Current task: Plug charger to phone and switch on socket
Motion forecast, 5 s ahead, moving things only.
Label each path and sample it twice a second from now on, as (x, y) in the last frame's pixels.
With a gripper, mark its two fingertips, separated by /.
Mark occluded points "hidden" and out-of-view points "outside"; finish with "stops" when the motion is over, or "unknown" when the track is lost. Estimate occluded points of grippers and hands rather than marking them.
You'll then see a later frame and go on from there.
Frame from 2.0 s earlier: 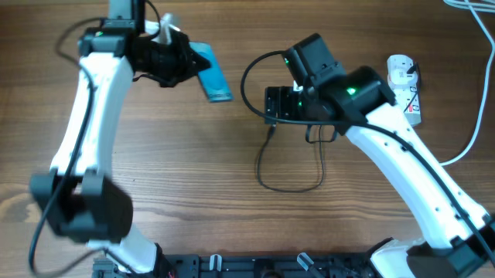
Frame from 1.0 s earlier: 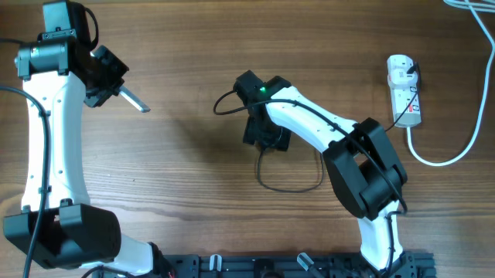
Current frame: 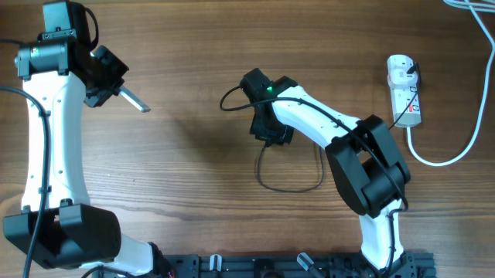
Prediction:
blue Galaxy smartphone: (120, 83) (120, 83) (121, 81) (162, 44) (188, 33) (203, 39) (219, 46) stops
black charging cable: (321, 148) (321, 148) (322, 149) (311, 141) (306, 137) (304, 136) stops
robot's left gripper: (117, 84)/(117, 84) (117, 84)/(117, 84) (118, 80)/(118, 80) (171, 19)/(172, 19) (197, 25)/(197, 25) (220, 31)/(220, 31) (222, 37)/(222, 37) stops
robot's right gripper: (268, 138)/(275, 140) (270, 139)/(273, 139) (271, 139)/(271, 139) (240, 110)/(241, 110) (234, 116)/(235, 116) (232, 119)/(232, 119) (234, 110)/(235, 110) stops

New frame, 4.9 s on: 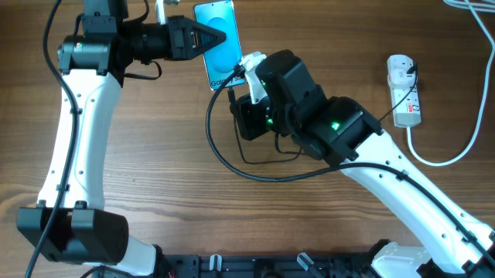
blue Galaxy smartphone: (220, 45) (220, 44) (220, 44) (220, 44) (220, 44) (220, 45) (219, 45) (219, 46) (219, 46) (217, 47) (221, 67)
robot's left gripper: (223, 37)/(223, 37) (223, 36)/(223, 36) (223, 36)/(223, 36) (223, 36)/(223, 36) (224, 36)/(224, 36) (224, 37)/(224, 37) (224, 38)/(224, 38) (224, 39)/(224, 39) (224, 39)/(224, 39) (223, 40)/(223, 40) (219, 64)/(219, 63)
robot's right gripper: (233, 108)/(234, 108) (233, 107)/(233, 107) (233, 107)/(233, 107) (233, 107)/(233, 107) (232, 107)/(233, 107) (232, 107)/(233, 107) (232, 107)/(232, 107) (230, 107)/(231, 107) (232, 106)/(232, 106) (228, 100)/(240, 94) (229, 106)/(269, 95)

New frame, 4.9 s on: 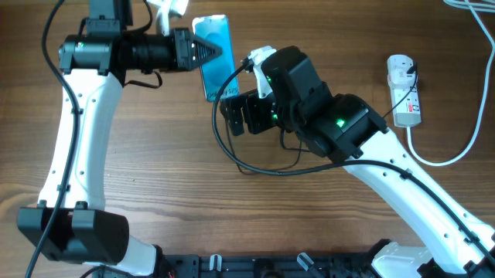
blue Galaxy smartphone: (216, 58) (240, 106) (242, 106) (245, 123) (245, 123) (245, 124) (245, 125) stops
black charging cable: (302, 141) (307, 149) (309, 148) (313, 153) stops
robot's left gripper: (219, 52)/(219, 52) (243, 101)/(243, 101) (245, 100)/(245, 100) (246, 119)/(246, 118) (247, 118)/(247, 118) (247, 119)/(247, 119) (248, 123)/(248, 123) (245, 123)/(249, 122) (234, 125)/(249, 121) (223, 124)/(253, 118) (163, 82)/(200, 68)
robot's right gripper: (223, 108)/(263, 94) (294, 99)/(336, 106) (302, 101)/(343, 109) (300, 105)/(340, 113) (297, 106)/(337, 114) (297, 106)/(337, 114) (297, 106)/(336, 114) (297, 107)/(336, 115) (297, 108)/(337, 116) (302, 109)/(343, 117) (383, 86)/(419, 109)

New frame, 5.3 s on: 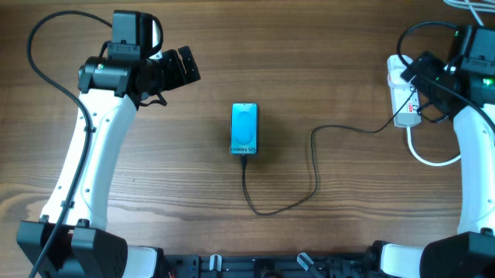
robot's right gripper: (416, 71)/(450, 99) (445, 78)/(468, 109) (428, 88)/(450, 116) (421, 86)/(444, 112) (418, 90)/(441, 117) (416, 90)/(438, 116) (415, 89)/(436, 116) (410, 93)/(431, 120) (438, 92)/(465, 127) (403, 136)/(433, 167) (397, 136)/(425, 169)

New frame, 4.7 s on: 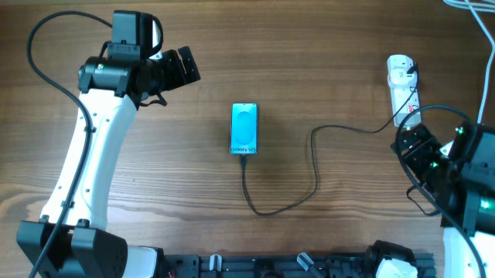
robot's left gripper: (158, 81)/(196, 67) (158, 81)/(196, 67) (158, 81)/(196, 67) (158, 81)/(196, 67) (158, 81)/(196, 67) (158, 81)/(196, 67) (158, 81)/(196, 67) (158, 81)/(196, 67) (151, 115)/(190, 102) (140, 159)/(179, 148) (137, 168)/(177, 163)
robot's right gripper: (401, 135)/(429, 167) (397, 130)/(426, 162) (386, 131)/(425, 142) (354, 140)/(393, 136) (353, 143)/(396, 139) stops

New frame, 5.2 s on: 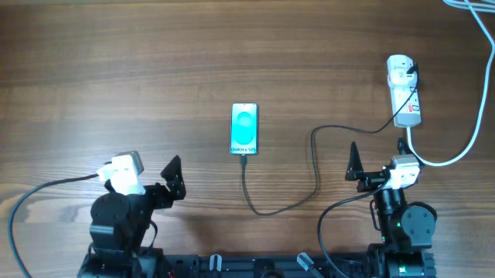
robot's left gripper: (139, 162)/(178, 157) (131, 155)/(169, 150) (118, 142)/(158, 138) (128, 151)/(165, 145) (128, 149)/(168, 146) (126, 149)/(167, 147) (118, 150)/(161, 145) stops

